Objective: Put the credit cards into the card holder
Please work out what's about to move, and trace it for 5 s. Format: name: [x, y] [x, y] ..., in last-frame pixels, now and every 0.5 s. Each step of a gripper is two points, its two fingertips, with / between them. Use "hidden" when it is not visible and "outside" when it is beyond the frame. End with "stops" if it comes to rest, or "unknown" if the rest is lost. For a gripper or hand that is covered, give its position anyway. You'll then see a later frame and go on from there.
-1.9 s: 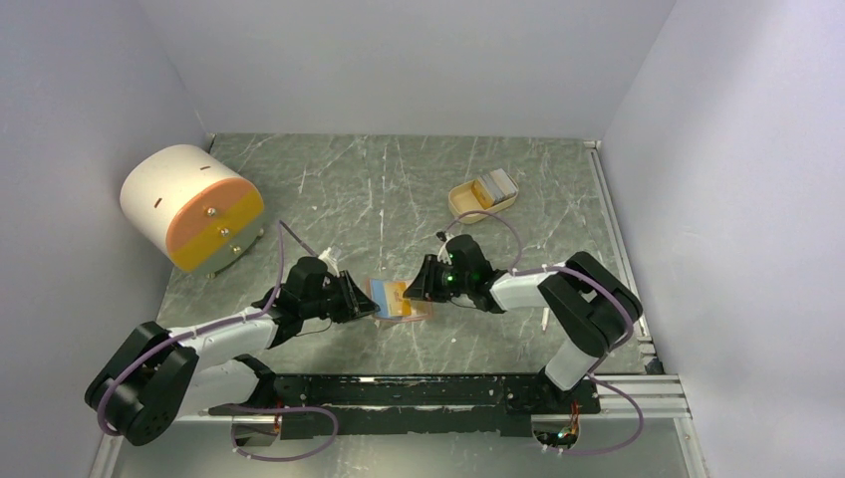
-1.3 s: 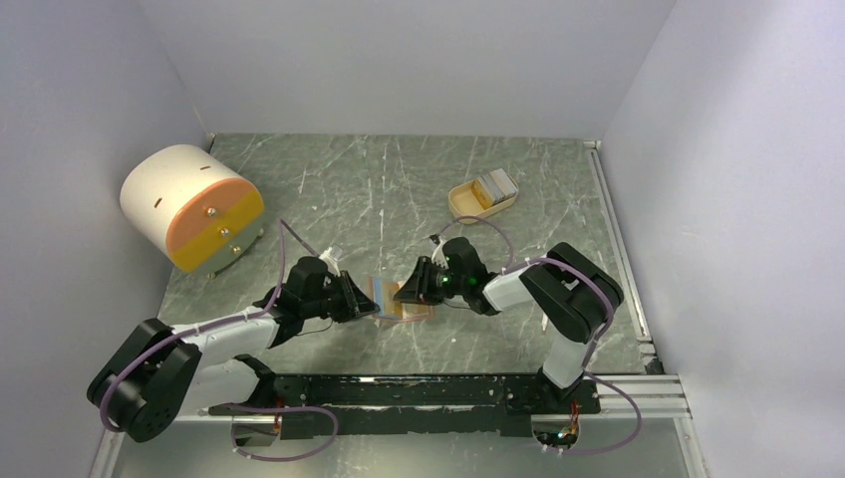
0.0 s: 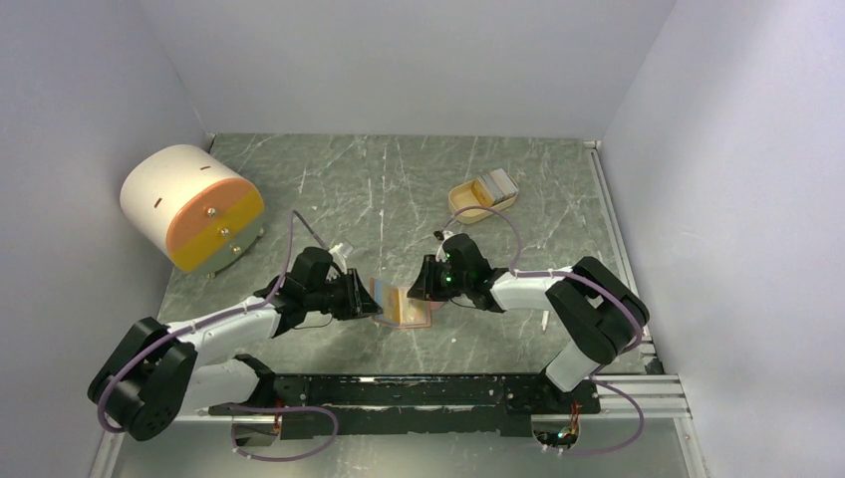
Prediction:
robot's left gripper: [376, 311]/[381, 309] [378, 301]/[381, 299] [378, 301]/[382, 299] [382, 299]/[383, 299] [387, 301]/[387, 300] [384, 302]/[385, 301] [378, 306]/[383, 303] [380, 299]/[386, 296] [383, 300]/[383, 299] [386, 299]/[386, 299] [390, 300]/[390, 300]
robot's right gripper: [409, 294]/[414, 294] [409, 294]/[414, 294] [409, 294]/[414, 294] [408, 294]/[414, 294] [408, 295]/[413, 295] [407, 296]/[412, 296] [406, 301]/[412, 301] [394, 305]/[400, 304] stops

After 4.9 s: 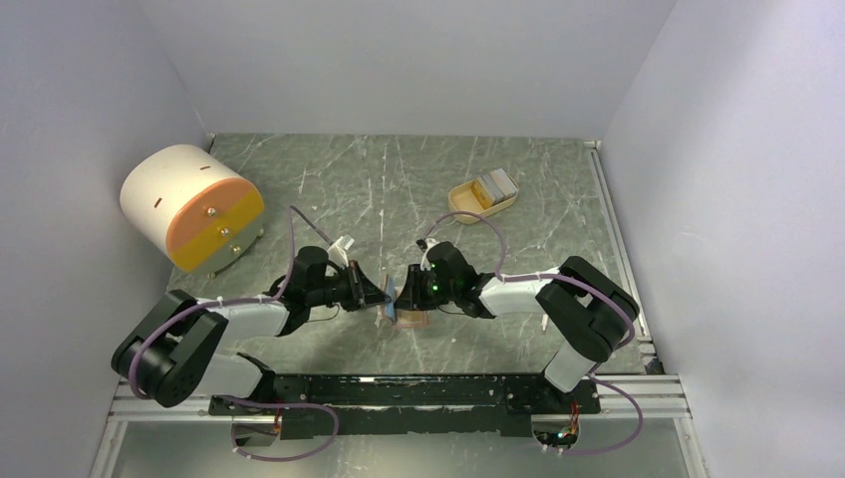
robot's right gripper: [395, 305]/[401, 304] [397, 304]/[403, 304] [402, 294]/[411, 294] [405, 290]/[411, 290] [391, 290]/[397, 289] [395, 298]/[401, 297] [399, 303]/[405, 303] [401, 296]/[411, 294] [434, 206]/[456, 204] [477, 194]/[503, 187] [483, 195]/[508, 185]

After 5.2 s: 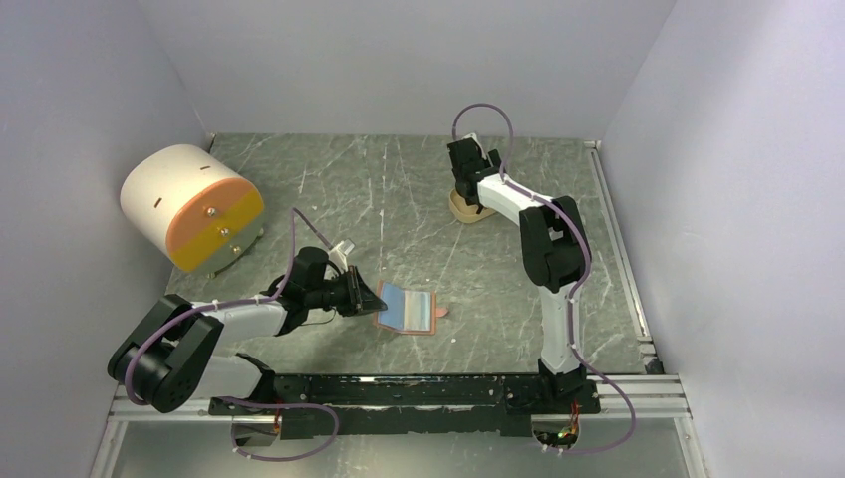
orange credit card: hidden hidden hidden [485, 195] hidden [459, 209] [439, 244] [418, 278] [410, 295] [412, 302] [410, 306]
robot's right gripper: [485, 193]/[508, 184] [487, 193]/[505, 185] [489, 192]/[502, 186] [490, 185]/[498, 182] [485, 190]/[485, 190] [477, 198]/[478, 198] [441, 249]/[441, 249] [421, 281]/[421, 281] [418, 294]/[418, 294] [421, 304]/[421, 304] [418, 305]/[418, 305]

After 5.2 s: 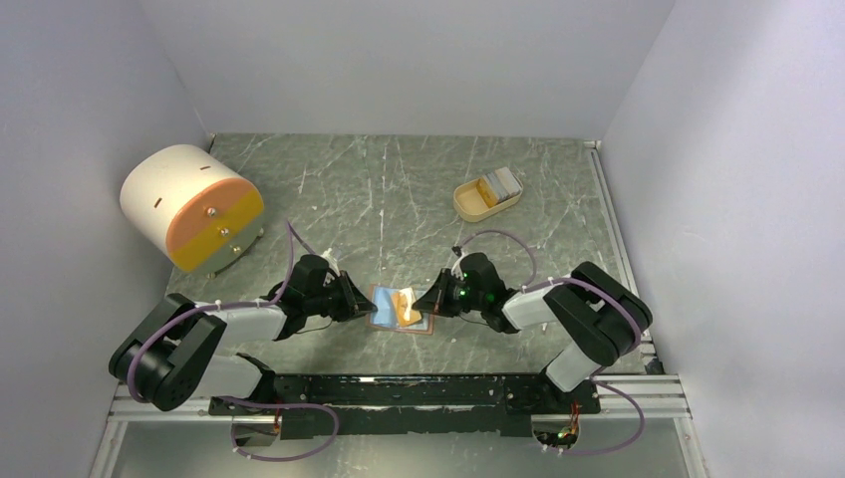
robot's right gripper: [414, 307]/[414, 307] [409, 306]/[409, 306] [410, 306]/[410, 307] [411, 309]/[411, 310] [408, 301]/[418, 303] [403, 305]/[413, 307] [395, 310]/[403, 312] [403, 312]/[409, 312] stops

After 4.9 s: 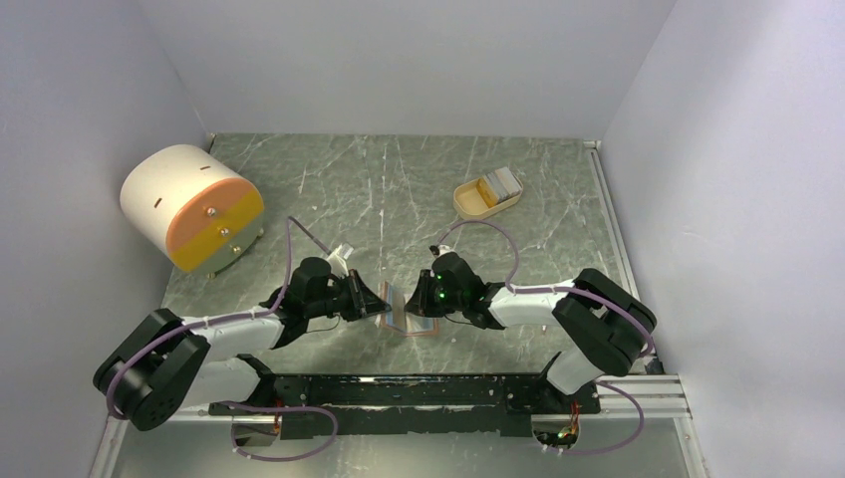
robot's right gripper: [406, 307]/[409, 307] [406, 307]/[409, 307] [406, 307]/[410, 307] [409, 306]/[414, 306] [413, 304]/[422, 304] [418, 283]/[431, 283] [419, 297]/[431, 297] [441, 239]/[462, 238] [473, 186]/[498, 182] [490, 190]/[515, 183] [488, 192]/[512, 183]

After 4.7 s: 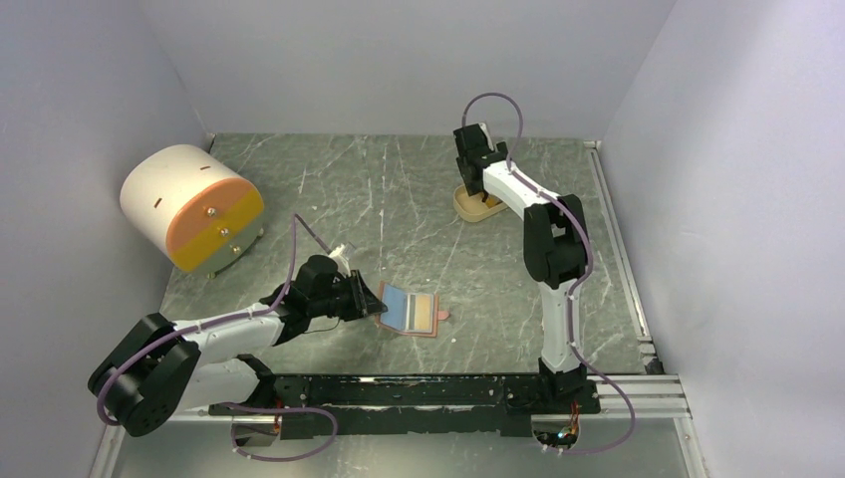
orange credit card: [487, 193] [487, 193] [487, 193] [488, 193] [474, 197] [451, 224] [425, 265] [410, 297] [409, 301] [407, 302] [402, 307]
robot's right gripper: [485, 188]/[511, 179] [490, 188]/[511, 180] [493, 187]/[505, 182] [493, 187]/[496, 186] [483, 191]/[483, 191] [458, 222]/[459, 222] [414, 285]/[414, 285] [415, 297]/[415, 297] [415, 300]/[415, 300] [412, 301]/[412, 301] [408, 307]/[408, 307]

